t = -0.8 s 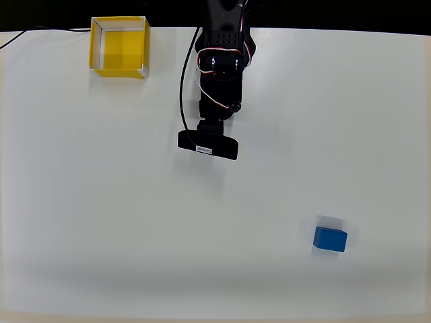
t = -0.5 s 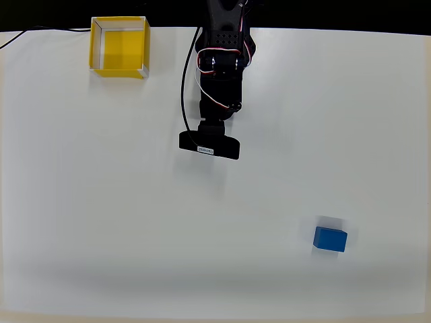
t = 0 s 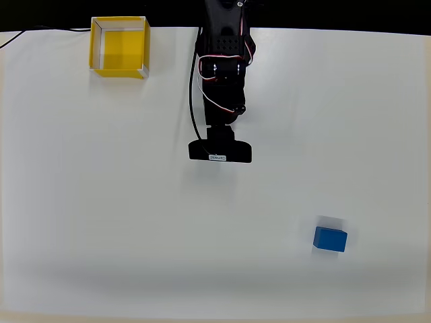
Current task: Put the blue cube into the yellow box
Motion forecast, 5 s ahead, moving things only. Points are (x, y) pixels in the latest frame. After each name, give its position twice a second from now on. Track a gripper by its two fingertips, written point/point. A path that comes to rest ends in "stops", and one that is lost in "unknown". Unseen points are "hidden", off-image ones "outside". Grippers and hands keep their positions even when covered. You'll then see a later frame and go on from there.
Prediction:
blue cube: (330, 239) (330, 239) (330, 239) (330, 239) (330, 239) (329, 239) (328, 240) (326, 240) (310, 251) (227, 255) (121, 199)
gripper: (219, 126)/(223, 126) (244, 194)/(279, 185) (285, 260)/(323, 246) (311, 265)/(349, 241) (318, 264)/(351, 239) (323, 260)/(352, 238) (322, 259)/(341, 244) (322, 259)/(336, 248) (311, 258)/(327, 249) (221, 284)/(245, 283) (91, 199)/(110, 212)

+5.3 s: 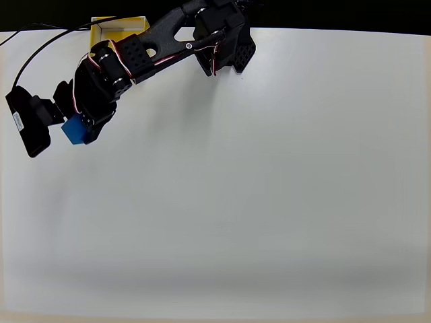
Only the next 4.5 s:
blue cube: (78, 128) (91, 60) (111, 50) (120, 51) (128, 54) stops
gripper: (69, 118)/(81, 136) (82, 49)/(87, 68) (105, 41)/(107, 60) (122, 44)/(124, 62) (133, 39)/(136, 69) (145, 29)/(149, 43) (156, 92)/(156, 92) (213, 119)/(213, 119) (216, 120)/(216, 120) (217, 120)/(217, 120)

